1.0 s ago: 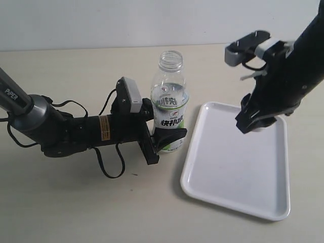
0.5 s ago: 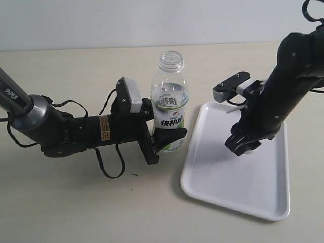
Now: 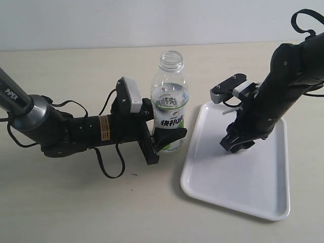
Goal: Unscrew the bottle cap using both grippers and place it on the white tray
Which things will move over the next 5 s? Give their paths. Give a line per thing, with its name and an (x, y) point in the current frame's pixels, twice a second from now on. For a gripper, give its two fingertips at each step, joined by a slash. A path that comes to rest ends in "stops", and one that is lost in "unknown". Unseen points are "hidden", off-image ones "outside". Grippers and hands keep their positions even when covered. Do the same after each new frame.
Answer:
robot's left gripper: (178, 110)/(188, 132) (178, 110)/(188, 132) (176, 107)/(191, 143) (167, 100)/(177, 140) (121, 83)/(132, 106) (125, 88)/(126, 89) (97, 80)/(98, 80) (38, 102)/(38, 102) outside outside outside
robot's right gripper: (228, 150)/(241, 140) (227, 161)/(250, 143) (235, 106)/(263, 86) (240, 109)/(267, 87) (240, 109)/(268, 87) (239, 109)/(269, 90) (263, 66)/(263, 65) (311, 117)/(311, 117) outside outside outside

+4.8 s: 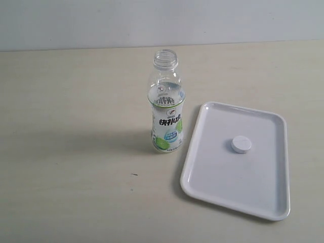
robot's left gripper: outside (12, 190)/(12, 190) (13, 192)/(13, 193) (14, 198)/(15, 199) (14, 198)/(15, 199) (15, 198)/(15, 199) (19, 239)/(19, 240) outside outside stops

